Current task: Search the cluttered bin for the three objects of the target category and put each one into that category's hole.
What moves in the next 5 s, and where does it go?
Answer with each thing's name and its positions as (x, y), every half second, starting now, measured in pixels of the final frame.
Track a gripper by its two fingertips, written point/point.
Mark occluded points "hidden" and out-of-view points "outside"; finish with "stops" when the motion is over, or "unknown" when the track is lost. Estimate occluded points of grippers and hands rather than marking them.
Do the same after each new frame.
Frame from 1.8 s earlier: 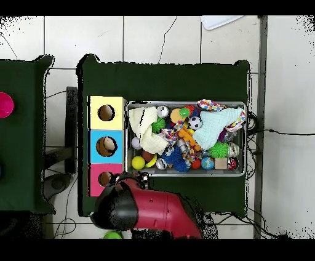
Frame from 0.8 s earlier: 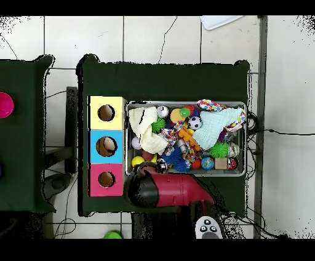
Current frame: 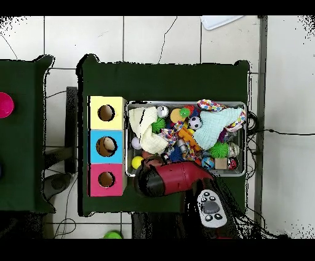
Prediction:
cream knitted cloth: (147, 130) (147, 130) (147, 129) (148, 128) (151, 126) (152, 126) (153, 125) (153, 124) (154, 124) (156, 123) (159, 122)
mini soccer ball: (195, 123) (195, 123) (195, 123) (195, 123) (196, 122) (197, 122) (198, 122) (200, 123) stops
small round green toy: (185, 112) (185, 112) (185, 112) (185, 112) (185, 112) (186, 112) (188, 114) (196, 117) (199, 117) stops
gripper: (155, 156)/(164, 153) (154, 154)/(162, 150) (153, 152)/(161, 148) (156, 150)/(163, 145) (165, 142)/(173, 138) (169, 140)/(176, 136) (170, 139)/(177, 135) (172, 135)/(172, 135) (177, 134)/(177, 134) (181, 134)/(181, 134) (187, 127)/(187, 127)

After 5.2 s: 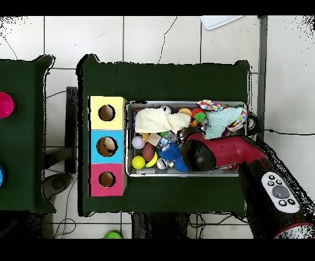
cream knitted cloth: (160, 121) (165, 120) (174, 121) (188, 124) (192, 130) (191, 137) (193, 146) (195, 153) (197, 156) (194, 157) (190, 155)
gripper: (191, 123)/(191, 123) (197, 122)/(197, 122) (208, 125)/(208, 125) (216, 133)/(216, 133) (217, 145)/(217, 145) (212, 162)/(212, 162) (210, 171)/(210, 171) (214, 180)/(214, 180) (215, 181)/(215, 181) (207, 179)/(207, 179) (193, 175)/(193, 175)

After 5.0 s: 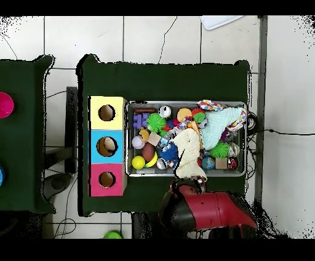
cream knitted cloth: (190, 155) (184, 152) (182, 149) (184, 146) (187, 141) (186, 138) (183, 141) stops
gripper: (193, 175)/(193, 175) (181, 169)/(181, 169) (174, 162)/(174, 162) (180, 156)/(180, 156) (186, 147)/(186, 147) (176, 142)/(185, 139) (166, 141)/(174, 137) (153, 138)/(162, 135) (146, 137)/(155, 134) (148, 141)/(157, 139) (149, 142)/(158, 140)

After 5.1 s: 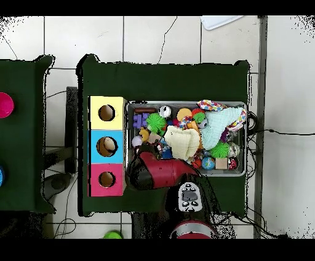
gripper: (149, 141)/(158, 139) (145, 139)/(154, 138) (138, 138)/(147, 137) (135, 141)/(144, 140) (136, 140)/(145, 139) (137, 141)/(146, 139) (137, 141)/(146, 139) (137, 139)/(146, 137) (138, 139)/(147, 136) (139, 138)/(148, 136) (144, 135)/(153, 133)

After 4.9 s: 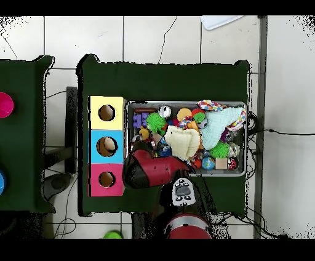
small tan plush animal: (144, 133) (144, 133) (144, 134) (143, 134) (143, 134) (143, 133) (143, 131) (143, 130) (141, 130) (141, 132) (138, 137)
gripper: (143, 136)/(152, 133) (147, 134)/(155, 132) (146, 136)/(155, 134) (146, 138)/(155, 136) (146, 137)/(155, 135) (145, 136)/(154, 134) (145, 134)/(154, 133) (147, 131)/(150, 131) (145, 131)/(145, 131) (143, 132)/(143, 132) (140, 146)/(140, 146)

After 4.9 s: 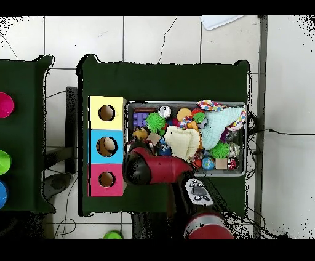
small tan plush animal: (140, 134) (133, 144) (126, 147) (114, 148) (106, 166) (107, 183) (111, 188) (108, 191) (103, 196) (98, 198) (96, 199)
gripper: (141, 139)/(141, 139) (138, 153)/(138, 153) (132, 150)/(132, 150) (121, 150)/(121, 150) (109, 168)/(109, 168) (109, 188)/(109, 188) (113, 192)/(113, 192) (109, 196)/(109, 196) (101, 201)/(101, 201) (96, 202)/(96, 202) (96, 202)/(96, 202)

